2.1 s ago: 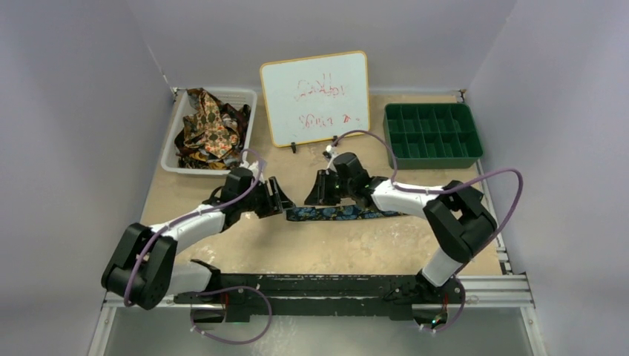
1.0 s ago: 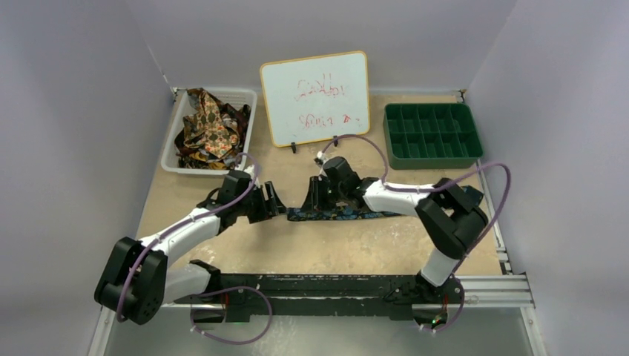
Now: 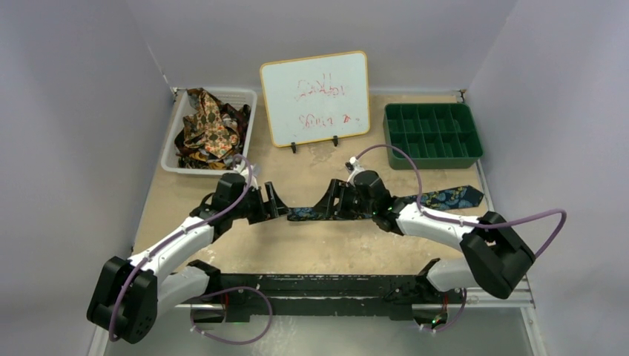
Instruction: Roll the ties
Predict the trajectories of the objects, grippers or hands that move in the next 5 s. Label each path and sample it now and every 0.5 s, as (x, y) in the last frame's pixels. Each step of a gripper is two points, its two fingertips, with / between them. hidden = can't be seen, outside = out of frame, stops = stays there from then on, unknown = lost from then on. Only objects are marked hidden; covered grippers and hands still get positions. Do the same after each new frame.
dark blue floral tie: (385, 208) (385, 208) (385, 208) (385, 208) (385, 208) (385, 208) (383, 207) (378, 205) (371, 206) (367, 206) (363, 206)
robot's left gripper: (273, 215)/(290, 211) (275, 213)/(291, 208) (276, 213)/(292, 209) (279, 213)/(295, 210) (286, 213)/(298, 210) (289, 213)/(296, 210) (293, 212)/(295, 212) (288, 204)/(289, 204) (282, 202)/(284, 201) (273, 200)/(275, 200) (277, 194)/(279, 194)
robot's right gripper: (313, 209)/(327, 212) (312, 212)/(320, 214) (311, 209)/(317, 211) (313, 211)/(317, 212) (313, 211)/(315, 212) (313, 210)/(314, 211) (312, 210)/(313, 210) (309, 194)/(312, 195) (320, 201)/(322, 201) (313, 206)/(316, 206) (300, 192)/(302, 192)

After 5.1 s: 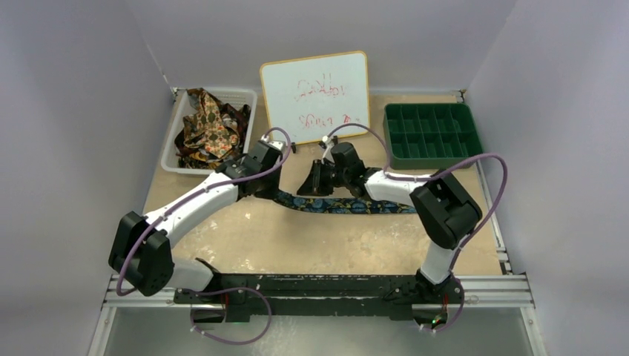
robot's left gripper: (275, 195)/(277, 195) (271, 197)/(273, 197) (270, 198)/(272, 199) (269, 198)/(271, 198) (270, 198)/(273, 199) (270, 198)/(273, 198) (271, 198)/(273, 198) (274, 198)/(276, 198) (280, 195)/(282, 195) (295, 194)/(302, 197) (312, 198)/(324, 202)
robot's right gripper: (298, 193)/(299, 193) (285, 197)/(287, 197) (286, 201)/(287, 201) (281, 203)/(282, 203) (281, 208)/(281, 208) (284, 206)/(285, 207) (283, 202)/(283, 202) (283, 200)/(284, 200) (306, 190)/(308, 191) (321, 203)/(325, 204) (337, 185)/(348, 189)

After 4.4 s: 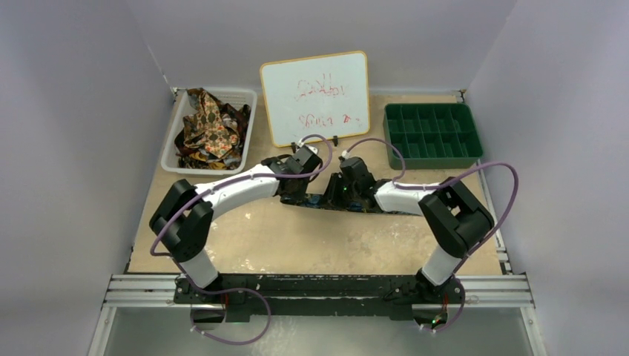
robot's left gripper: (294, 194)/(298, 195) (309, 198)/(320, 201) (296, 171)/(313, 172) (258, 192)/(275, 190) (256, 197)/(273, 194) (257, 199)/(274, 196) (260, 208)/(276, 203) (255, 220)/(270, 212) (257, 219)/(271, 211) (258, 217)/(274, 209) (261, 216)/(276, 208)
robot's right gripper: (319, 203)/(322, 204) (335, 188)/(344, 191) (327, 175)/(343, 173) (292, 194)/(304, 173) (293, 205)/(301, 184) (294, 204)/(299, 185) (290, 213)/(291, 201) (286, 227)/(286, 213) (287, 227)/(286, 213) (301, 200)/(314, 176) (312, 184)/(333, 187)

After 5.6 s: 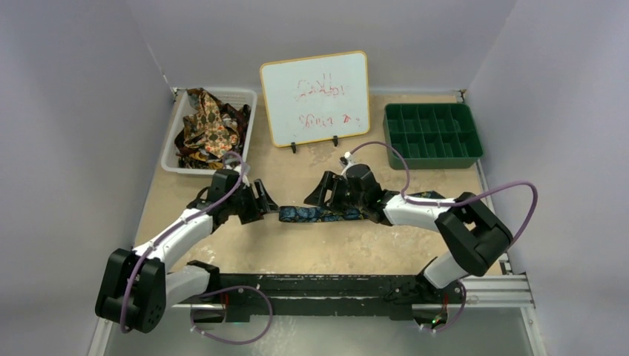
dark blue floral tie: (362, 210) (362, 210) (362, 210) (362, 210) (362, 210) (362, 210) (361, 210) (358, 209) (353, 208) (349, 207) (344, 205)
robot's left gripper: (264, 216)/(279, 209) (267, 217)/(281, 211) (269, 216)/(283, 210) (276, 215)/(288, 210) (281, 217)/(291, 214) (283, 215)/(291, 211) (286, 215)/(289, 214) (281, 214)/(283, 212) (276, 206)/(279, 205) (268, 204)/(271, 203) (267, 193)/(271, 193)
robot's right gripper: (305, 201)/(320, 206) (301, 210)/(311, 213) (304, 214)/(309, 215) (307, 215)/(310, 216) (307, 215)/(309, 216) (306, 215)/(308, 215) (306, 215)/(308, 215) (306, 211)/(309, 212) (314, 206)/(317, 207) (310, 210)/(314, 211) (311, 199)/(316, 200)

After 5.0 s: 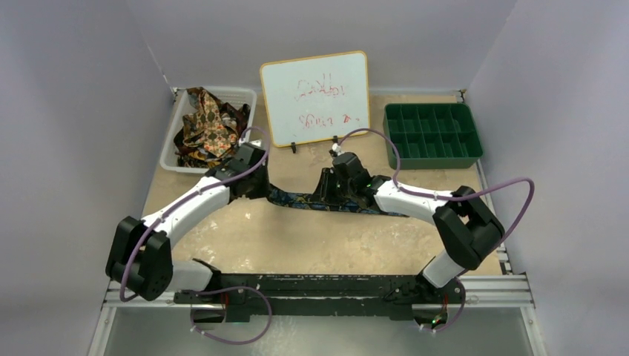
robot's left gripper: (267, 194)/(271, 193) (266, 192)/(270, 192) (277, 191)/(281, 192) (296, 196)/(305, 199) (296, 183)/(312, 186) (253, 197)/(268, 192) (254, 202)/(269, 197) (255, 201)/(269, 196) (257, 210)/(270, 204) (255, 219)/(268, 211) (256, 219)/(269, 211)
robot's right gripper: (311, 199)/(315, 200) (320, 192)/(325, 193) (335, 190)/(341, 192) (341, 188)/(348, 191) (331, 178)/(350, 182) (290, 193)/(305, 174) (285, 204)/(296, 182) (286, 203)/(295, 183) (285, 208)/(287, 198) (279, 235)/(280, 219) (287, 221)/(298, 195)

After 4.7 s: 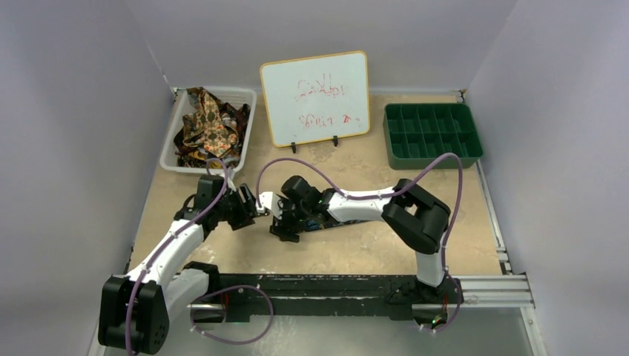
robot's left gripper: (255, 220)/(268, 212) (257, 219)/(269, 211) (258, 224)/(270, 216) (262, 225)/(273, 218) (264, 226)/(275, 219) (268, 227)/(278, 221) (270, 228)/(279, 223) (271, 229)/(279, 223) (273, 228)/(281, 222) (275, 226)/(280, 221) (272, 217)/(274, 215)
robot's right gripper: (281, 238)/(283, 219) (298, 200)/(317, 183) (312, 216)/(328, 220) (300, 217)/(309, 219) (298, 220)/(307, 222) (300, 222)/(305, 224) (300, 222)/(304, 223) (302, 221)/(305, 222) (299, 221)/(301, 222) (298, 222)/(299, 222) (297, 217)/(304, 218)

